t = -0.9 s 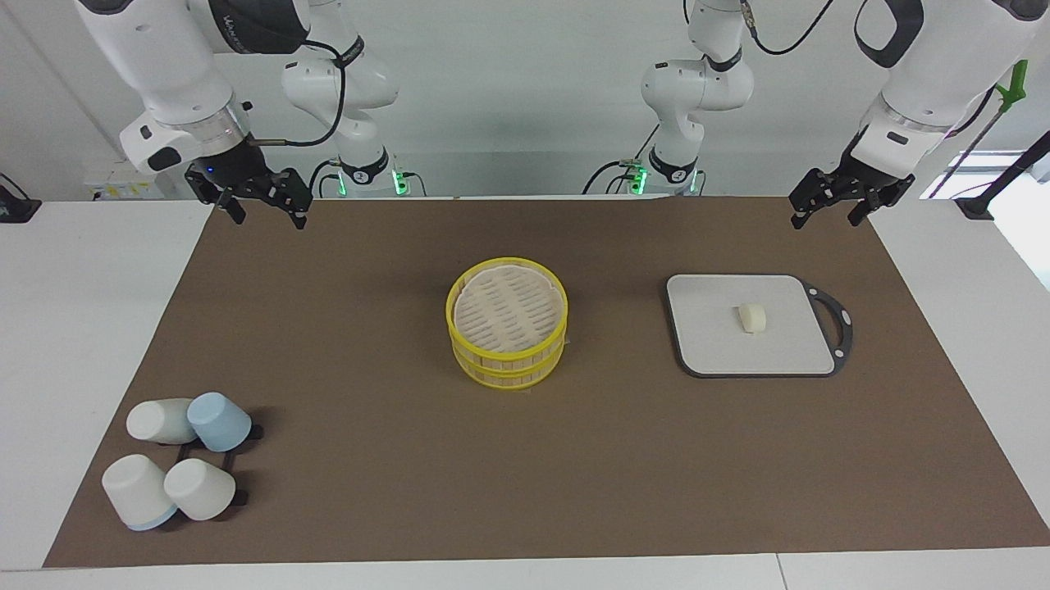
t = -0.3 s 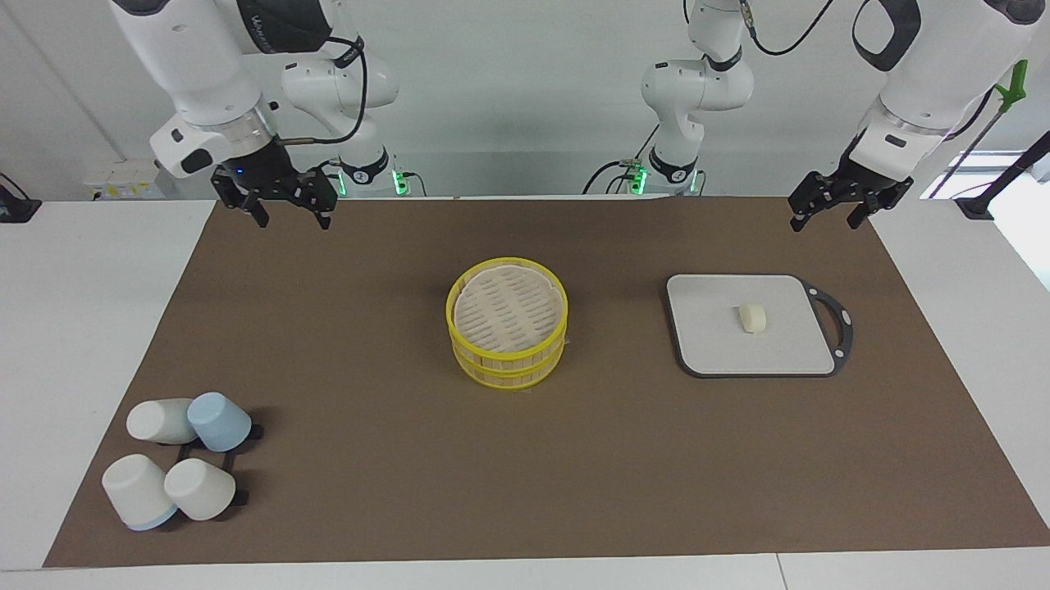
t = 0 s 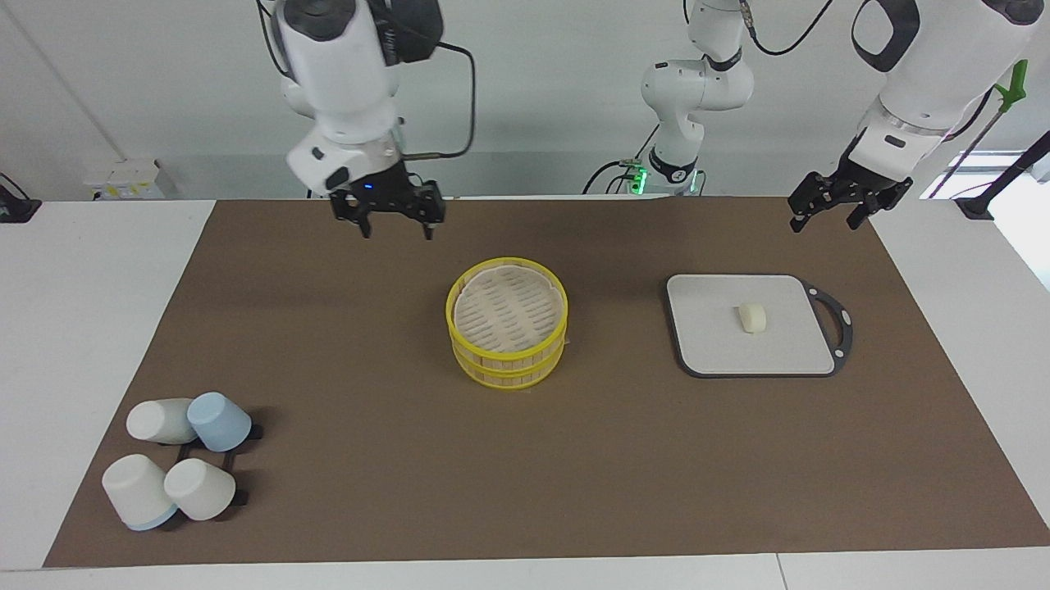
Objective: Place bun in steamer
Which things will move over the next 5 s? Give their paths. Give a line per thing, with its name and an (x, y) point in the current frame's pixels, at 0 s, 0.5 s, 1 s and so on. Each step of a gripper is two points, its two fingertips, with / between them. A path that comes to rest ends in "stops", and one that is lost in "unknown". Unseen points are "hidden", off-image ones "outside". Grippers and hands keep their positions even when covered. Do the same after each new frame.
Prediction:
yellow-rimmed woven steamer lid: (507, 311) (507, 311) (507, 311) (507, 311) (506, 311) (404, 313) (294, 313) (258, 316) (262, 316) (284, 317) (431, 302)
small white bun: (751, 318) (751, 318) (751, 318) (751, 318) (750, 319) (746, 317) (627, 306) (526, 307) (518, 333) stops
robot's left gripper: (798, 231)/(850, 227) (757, 274)/(802, 271) (728, 307)/(769, 303) (728, 315)/(766, 312) (738, 319)/(754, 317) (743, 317)/(759, 314) (612, 306)/(627, 301) (513, 310)/(529, 306) (506, 336)/(523, 332) (500, 332)/(543, 322) (659, 293)/(706, 279)
robot's right gripper: (413, 244)/(469, 247) (542, 287)/(591, 288) (538, 303)/(583, 303) (552, 303)/(572, 302) (556, 300)/(561, 299) (471, 301)/(476, 301) (360, 293)/(365, 292) (323, 292)/(329, 290) (327, 291)/(332, 289) (345, 295)/(350, 293) (501, 285)/(506, 285)

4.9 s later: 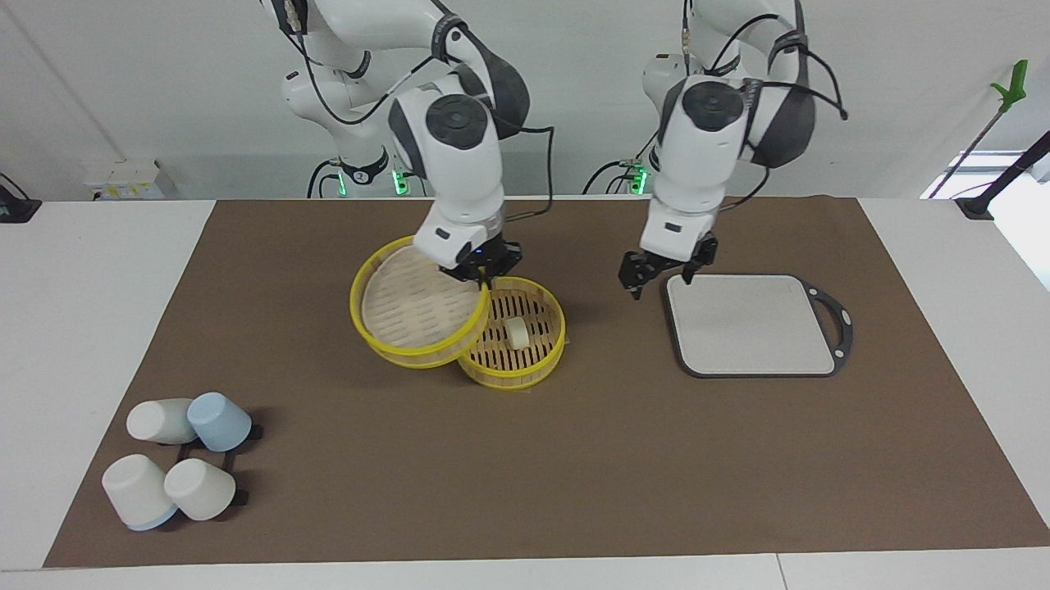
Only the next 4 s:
yellow-rimmed woven steamer lid: (420, 302) (505, 306) stops
robot's left gripper: (636, 297)/(683, 283) (761, 267)/(809, 256) (792, 236)/(842, 230) (790, 220)/(840, 215) (796, 230)/(848, 225) stops
robot's right gripper: (481, 288)/(485, 287) (564, 300)/(569, 300) (561, 306)/(565, 305) (560, 308)/(566, 308) (509, 306)/(553, 305) (325, 245)/(381, 252) (271, 225)/(328, 225) (265, 227)/(322, 228) (257, 234)/(316, 235)

